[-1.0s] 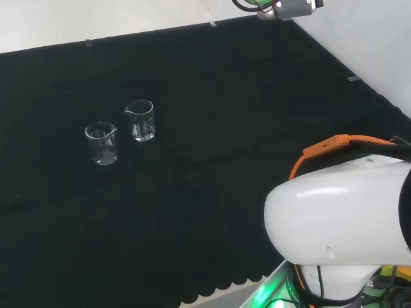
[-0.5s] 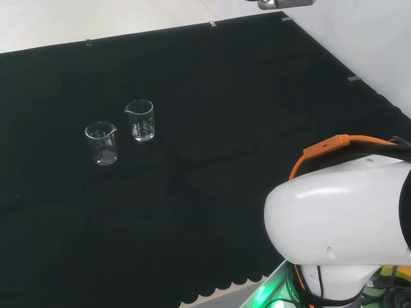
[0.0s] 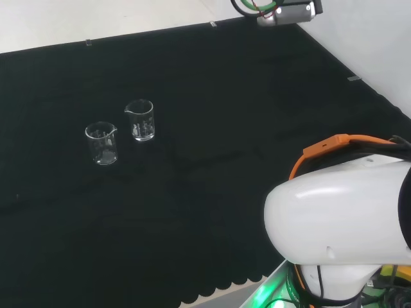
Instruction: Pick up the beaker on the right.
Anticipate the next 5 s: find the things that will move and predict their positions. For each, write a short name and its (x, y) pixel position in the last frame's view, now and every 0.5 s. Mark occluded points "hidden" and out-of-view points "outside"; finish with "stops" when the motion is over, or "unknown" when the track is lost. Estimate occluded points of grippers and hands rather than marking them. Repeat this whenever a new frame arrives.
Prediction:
robot's hand: outside outside (209, 8) (202, 36) (188, 39) (189, 61) (178, 74) (169, 87) (161, 97) (154, 102) (152, 104)

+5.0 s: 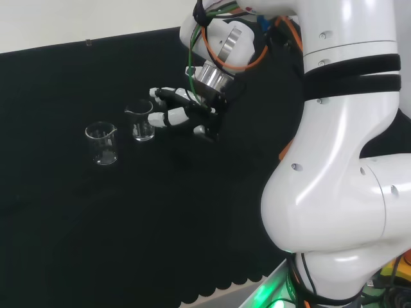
clear glass beaker: (141, 120) (141, 120) (141, 120) (140, 120) (140, 120) (140, 120) (139, 121) (139, 121) (139, 121) (140, 114) (144, 107)
robot's hand: (152, 104) (147, 107) (140, 108) (136, 108) (135, 108) (130, 107) (129, 109) (129, 110) (128, 117) (128, 107) (132, 100)

